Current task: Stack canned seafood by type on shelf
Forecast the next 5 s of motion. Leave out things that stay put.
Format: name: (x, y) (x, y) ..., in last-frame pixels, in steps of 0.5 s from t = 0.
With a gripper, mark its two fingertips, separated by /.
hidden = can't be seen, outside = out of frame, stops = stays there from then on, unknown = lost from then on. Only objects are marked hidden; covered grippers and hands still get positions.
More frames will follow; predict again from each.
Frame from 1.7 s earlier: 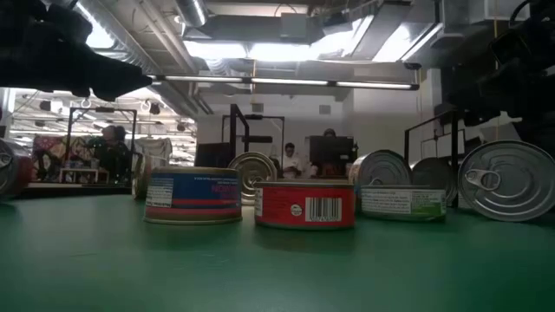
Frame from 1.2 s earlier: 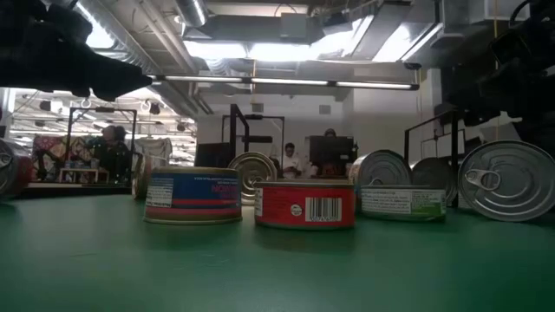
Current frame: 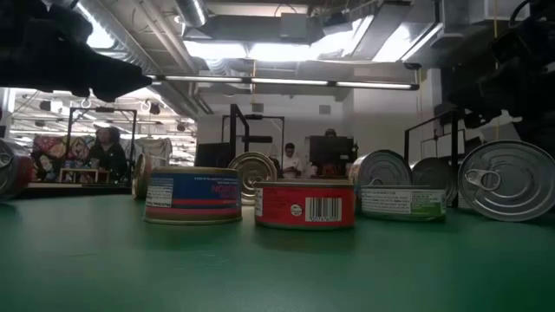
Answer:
light blue pull-tab can: (509, 181) (509, 181) (509, 181) (509, 181) (509, 181) (509, 181) (509, 181) (498, 171) (484, 158) (471, 145) (357, 64)
robot's right gripper: (452, 99)/(450, 100) (451, 95)/(443, 104) (461, 35)/(438, 64) (471, 43)/(450, 72) (490, 81)/(476, 103) (527, 125)/(512, 141) (524, 139)/(509, 152) (520, 149)/(506, 160) (514, 160)/(506, 165) (479, 116)/(471, 127) (369, 46)/(367, 60)

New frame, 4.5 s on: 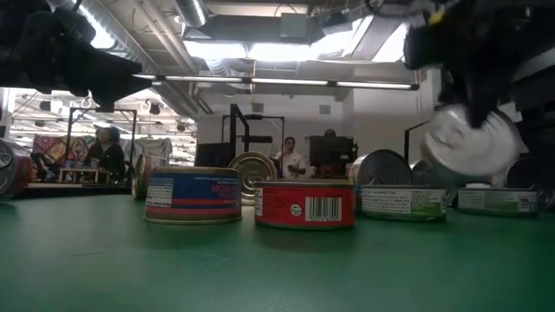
light blue pull-tab can: (471, 145) (357, 64) (306, 80) (295, 131) (287, 163) (285, 167) (283, 171) (279, 172) stops
robot's right gripper: (479, 116)/(471, 127) (369, 46)/(367, 60) (316, 70)/(318, 81) (298, 132)/(304, 141) (292, 153)/(299, 163) (293, 155)/(302, 168) (291, 153)/(304, 170) (289, 147)/(299, 165) (278, 110)/(284, 131) (308, 62)/(309, 83) (373, 55)/(356, 74)

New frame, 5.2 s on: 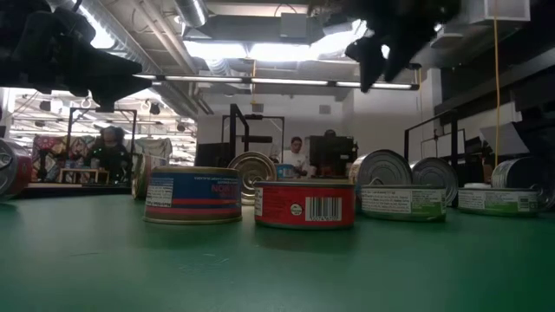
light blue pull-tab can: (381, 179) (381, 179) (381, 179) (381, 179) (378, 178) (345, 141) (294, 98) (278, 124) (274, 143) (273, 147) (274, 148)
robot's right gripper: (390, 82)/(368, 92) (387, 138)/(367, 135) (386, 142)/(371, 144) (386, 158)/(370, 160) (382, 161)/(372, 162) (351, 117)/(344, 120) (296, 75)/(297, 80) (282, 110)/(287, 118) (278, 128)/(284, 137) (279, 133)/(284, 141) (280, 135)/(286, 143)

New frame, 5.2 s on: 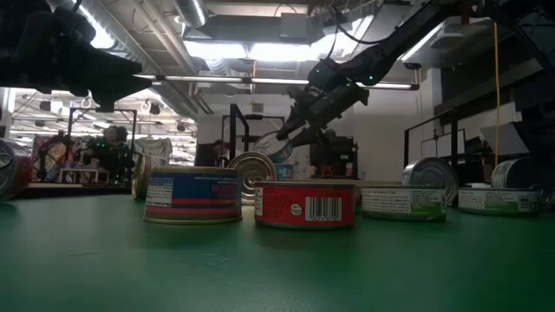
robot's right gripper: (280, 134)/(286, 144) (280, 135)/(290, 148) (285, 142)/(296, 153) (283, 140)/(293, 152) (288, 110)/(296, 125) (348, 91)/(351, 105) (373, 42)/(364, 55) (422, 89)/(409, 91) (429, 145)/(417, 142) (430, 162)/(419, 158) (432, 170)/(419, 164)

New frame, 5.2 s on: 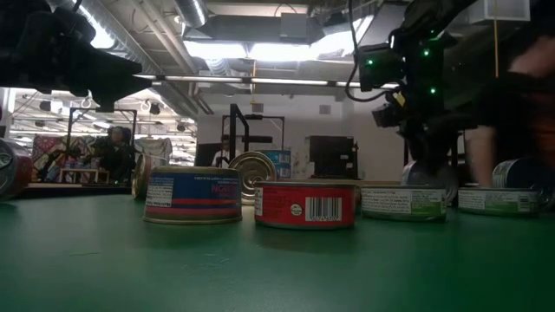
light blue pull-tab can: (431, 183) (414, 171) (337, 124) (279, 102) (273, 127) (270, 135) (271, 140) stops
robot's right gripper: (436, 173)/(423, 168) (425, 167)/(420, 165) (334, 110)/(335, 115) (282, 86)/(287, 93) (281, 120)/(286, 130) (277, 128)/(282, 138) (276, 127)/(285, 142) (275, 125)/(286, 144) (274, 121)/(286, 140) (277, 129)/(289, 145) (279, 134)/(291, 149)

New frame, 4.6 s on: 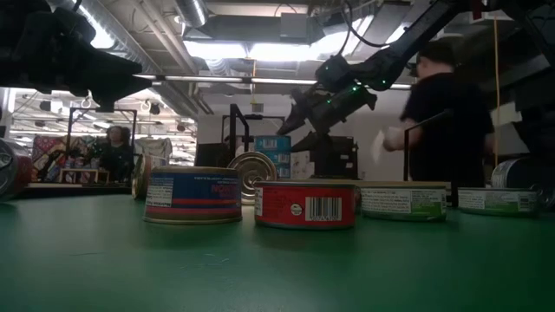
gold-lidded can: (252, 179) (252, 179) (252, 179) (252, 179) (252, 179) (252, 179) (259, 179) (261, 179) (263, 179) (263, 179) (273, 173)
robot's right gripper: (279, 133)/(291, 149) (279, 134)/(291, 148) (281, 124)/(291, 137) (284, 93)/(291, 110) (269, 99)/(273, 109) (264, 140)/(269, 144) (259, 151)/(266, 152) (260, 150)/(266, 151) (263, 161)/(268, 163) (264, 170)/(268, 172) (281, 153)/(285, 160)

